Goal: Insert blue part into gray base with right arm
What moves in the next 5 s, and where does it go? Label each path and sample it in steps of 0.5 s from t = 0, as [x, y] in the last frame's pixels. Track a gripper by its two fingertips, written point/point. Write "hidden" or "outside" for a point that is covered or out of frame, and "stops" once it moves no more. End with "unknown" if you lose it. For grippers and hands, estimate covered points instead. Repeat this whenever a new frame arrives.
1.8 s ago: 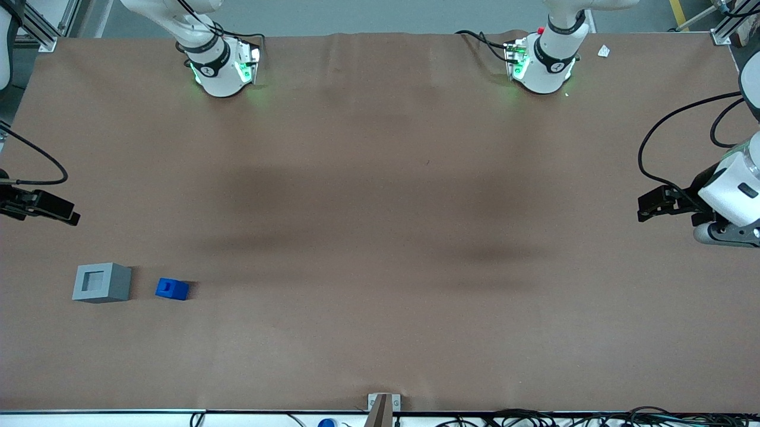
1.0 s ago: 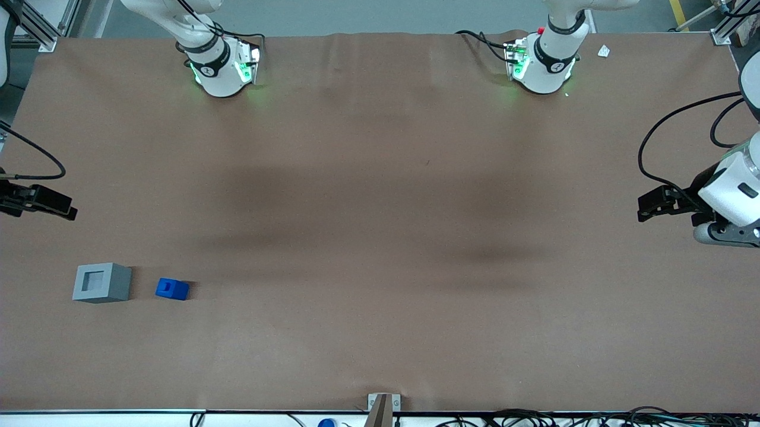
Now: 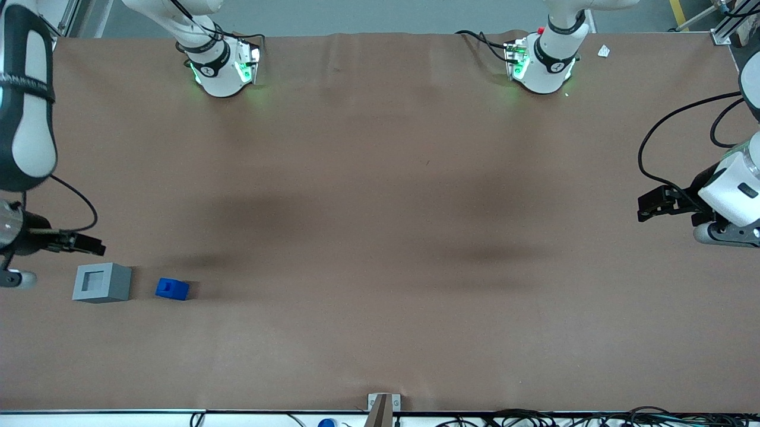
blue part: [172, 289] [172, 289] [172, 289] [172, 289] [172, 289] [172, 289] [171, 292] [137, 288] [107, 283] [84, 280] [79, 281]
gripper: [63, 248]/[103, 251] [101, 280]/[136, 285] [136, 283]/[167, 288] [151, 286]/[181, 291] [155, 285]/[182, 290] [160, 284]/[183, 289] [164, 286]/[179, 290] [122, 283]/[140, 284] [82, 277]/[101, 275] [73, 277]/[92, 276] [69, 279]/[87, 278]

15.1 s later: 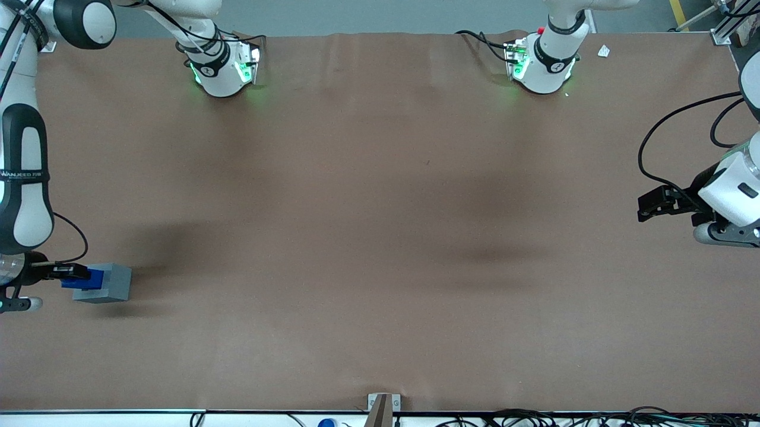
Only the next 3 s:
gripper: [73, 276]/[91, 275] [72, 277]/[91, 276] [75, 277]/[93, 276] [70, 278]/[97, 278] [57, 278]/[90, 277] [44, 229]/[80, 230] [45, 177]/[87, 178]

